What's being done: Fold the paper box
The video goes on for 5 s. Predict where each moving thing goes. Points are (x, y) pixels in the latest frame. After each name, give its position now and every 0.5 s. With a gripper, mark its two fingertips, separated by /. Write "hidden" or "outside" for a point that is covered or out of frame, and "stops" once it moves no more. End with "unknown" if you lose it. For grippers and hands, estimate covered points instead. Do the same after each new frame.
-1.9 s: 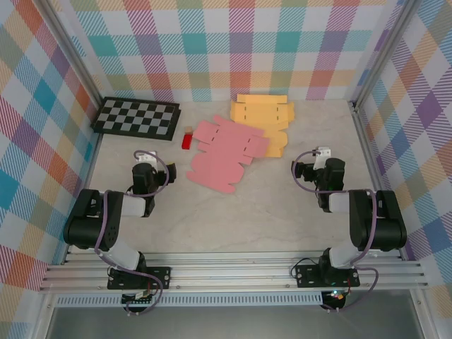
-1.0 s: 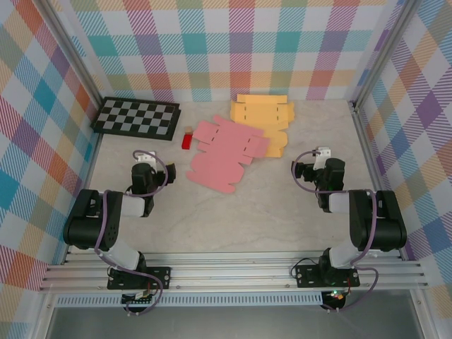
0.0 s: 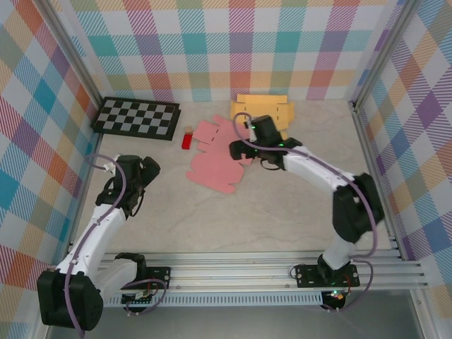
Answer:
pink paper box blank: (226, 153) (226, 155) (239, 187) (245, 197) (251, 200) (257, 191) (254, 187) (246, 188) (242, 191) (247, 199) (245, 203)
robot's left gripper: (132, 183)/(151, 165) (140, 198)/(158, 180) (145, 195)/(163, 178) (189, 188)/(206, 179) (211, 186)/(218, 184) (217, 160)/(217, 160) (216, 171)/(216, 171) (209, 166)/(209, 166) (203, 164)/(206, 165) (174, 145)/(186, 145) (198, 160)/(208, 168)
robot's right gripper: (235, 148)/(258, 144) (203, 177)/(222, 167) (223, 212)/(241, 200) (234, 214)/(250, 196) (236, 190)/(250, 174) (255, 154)/(266, 138) (261, 160)/(263, 149) (265, 162)/(266, 154) (266, 162)/(266, 162) (259, 159)/(259, 159) (255, 162)/(255, 161)

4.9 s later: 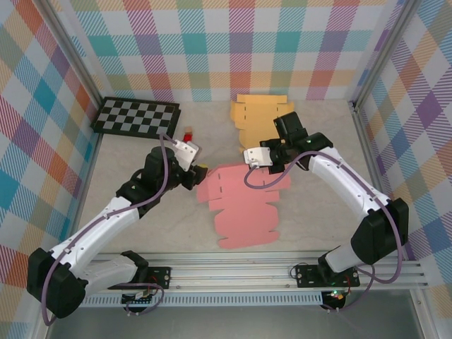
pink paper box blank: (245, 203) (245, 203) (250, 210) (251, 213) (249, 216) (244, 204) (245, 197) (243, 199) (240, 200) (238, 220) (242, 220)
robot's left gripper: (194, 159)/(205, 166) (203, 162)/(213, 171) (214, 167)/(223, 178) (220, 168)/(229, 184) (234, 178)/(234, 178) (202, 155)/(218, 165) (194, 194)/(208, 192) (211, 192)/(223, 191) (218, 192)/(220, 192) (209, 193)/(218, 190) (175, 184)/(187, 181)
robot's right gripper: (255, 162)/(255, 161) (256, 162)/(256, 162) (259, 167)/(259, 166) (260, 171)/(260, 170) (261, 174)/(261, 174) (260, 166)/(260, 166) (265, 162)/(266, 161) (263, 164)/(263, 164) (261, 167)/(261, 166) (254, 186)/(254, 186) (253, 184)/(253, 184)

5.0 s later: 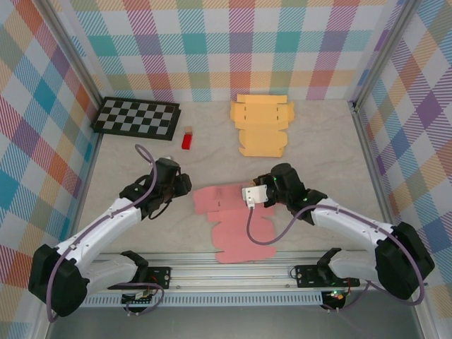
pink paper box blank: (242, 220) (237, 206) (237, 208) (236, 210) (236, 209) (235, 200) (235, 190) (235, 185) (237, 197) (236, 194) (234, 190)
robot's left gripper: (175, 185)/(186, 181) (173, 194)/(184, 192) (187, 184)/(196, 182) (198, 186)/(208, 186) (197, 194)/(208, 195) (196, 198)/(211, 200) (196, 166)/(212, 169) (193, 168)/(208, 171) (190, 178)/(205, 181) (191, 172)/(207, 176) (189, 171)/(205, 174)
robot's right gripper: (253, 184)/(253, 184) (244, 172)/(244, 171) (239, 162)/(239, 162) (248, 177)/(248, 177) (244, 179)/(244, 179) (243, 180)/(243, 180) (247, 148)/(247, 147) (246, 156)/(246, 156) (245, 165)/(245, 165) (243, 147)/(243, 146) (244, 152)/(244, 152)

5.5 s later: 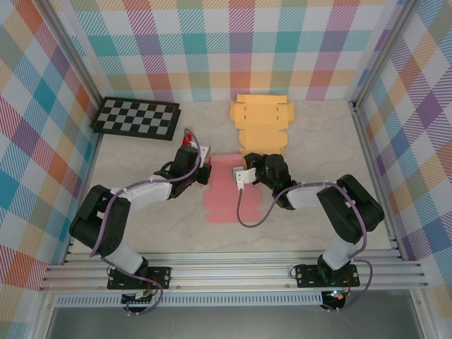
pink paper box blank: (233, 187) (229, 182) (227, 179) (228, 180) (229, 181) (231, 182) (242, 191) (245, 191) (247, 190) (248, 189) (251, 189)
robot's left gripper: (208, 167)/(208, 167) (208, 155)/(208, 155) (202, 156)/(203, 157) (206, 158)/(206, 158) (208, 160)/(208, 160) (207, 162)/(208, 162) (196, 167)/(209, 172) (173, 180)/(185, 180) (179, 183)/(190, 183) (198, 180)/(208, 183) (208, 186)/(219, 193)
robot's right gripper: (243, 159)/(243, 157) (243, 150)/(254, 122) (255, 132)/(271, 132) (245, 156)/(250, 167) (241, 151)/(243, 158) (244, 153)/(244, 153) (252, 163)/(252, 163) (248, 154)/(248, 154) (251, 153)/(251, 153) (254, 159)/(254, 159) (255, 159)/(255, 159)

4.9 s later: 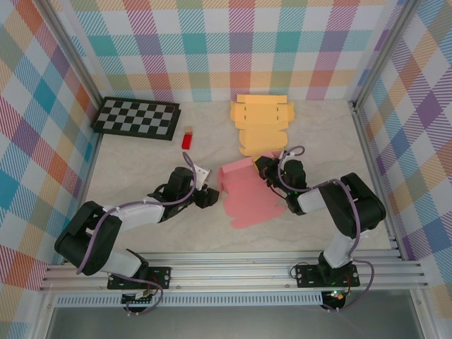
pink paper box blank: (251, 189) (251, 188) (251, 188) (249, 185) (248, 183) (248, 182) (247, 181) (245, 185) (243, 190) (240, 189) (239, 187)
robot's left gripper: (207, 187)/(218, 192) (212, 183)/(224, 190) (214, 178)/(228, 185) (215, 173)/(231, 180) (216, 173)/(231, 179) (222, 171)/(224, 171) (225, 167)/(226, 167) (227, 170)/(228, 170) (225, 172)/(230, 176) (222, 172)/(229, 177) (222, 167)/(230, 172)
robot's right gripper: (255, 159)/(255, 159) (254, 159)/(254, 160) (254, 159)/(255, 159) (255, 159)/(255, 159) (255, 159)/(255, 160) (255, 158)/(255, 158) (259, 157)/(262, 166) (257, 140)/(266, 146) (254, 170)/(266, 168) (254, 174)/(263, 173) (252, 174)/(260, 172)

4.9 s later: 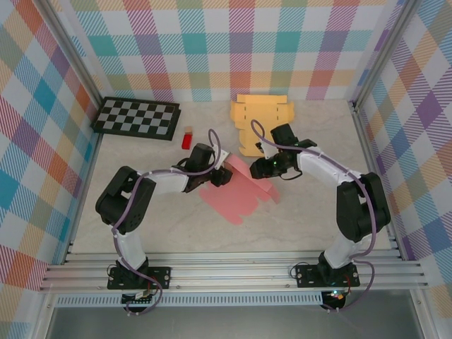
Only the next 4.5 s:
robot's left gripper: (222, 168)/(230, 173) (220, 163)/(228, 170) (221, 159)/(229, 166) (221, 153)/(231, 164) (221, 152)/(231, 164) (225, 152)/(232, 161) (226, 164)/(226, 164) (204, 149)/(208, 150) (196, 157)/(200, 158) (200, 159)/(204, 160)
robot's right gripper: (252, 175)/(260, 173) (253, 171)/(261, 169) (253, 173)/(259, 171) (254, 172)/(260, 170) (256, 171)/(261, 169) (253, 174)/(259, 170) (255, 173)/(262, 168) (255, 168)/(265, 162) (271, 174)/(283, 170) (273, 180)/(284, 177)

